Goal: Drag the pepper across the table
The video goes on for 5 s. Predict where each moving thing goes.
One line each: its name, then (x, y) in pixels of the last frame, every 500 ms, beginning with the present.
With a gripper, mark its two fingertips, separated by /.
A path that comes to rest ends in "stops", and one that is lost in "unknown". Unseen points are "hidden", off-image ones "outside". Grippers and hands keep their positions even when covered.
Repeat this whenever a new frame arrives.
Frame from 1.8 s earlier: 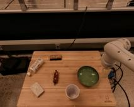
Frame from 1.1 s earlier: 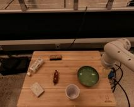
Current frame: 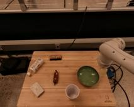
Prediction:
robot's right gripper: (100, 78)/(96, 63) (93, 76)/(88, 62) (87, 75)/(81, 61) (82, 74)/(75, 62) (78, 74)/(69, 63) (77, 74)/(67, 64) (74, 75)/(63, 67) (72, 77)/(61, 69) (70, 78)/(58, 72) (68, 79)/(56, 74) (67, 79)/(55, 75)

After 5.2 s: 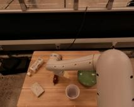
robot's right gripper: (67, 79)/(54, 76) (66, 79)/(54, 77) (66, 79)/(53, 78) (66, 79)/(53, 79) (66, 80)/(52, 80) (65, 80)/(52, 81) (65, 80)/(52, 82) (65, 80)/(51, 83) (65, 80)/(51, 84) (64, 80)/(51, 84) (64, 80)/(51, 85)

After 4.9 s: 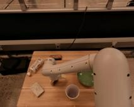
dark red pepper: (56, 77) (56, 77) (56, 77) (56, 77) (56, 77) (56, 77) (56, 77) (55, 77) (55, 77) (54, 76) (54, 75)
robot's right gripper: (64, 80)/(51, 85) (64, 80)/(51, 86) (64, 80)/(51, 87) (64, 80)/(51, 87) (63, 80)/(51, 88) (63, 80)/(51, 88) (63, 80)/(51, 88) (62, 80)/(53, 87) (61, 81)/(55, 86) (60, 82)/(59, 83) (61, 80)/(60, 81)

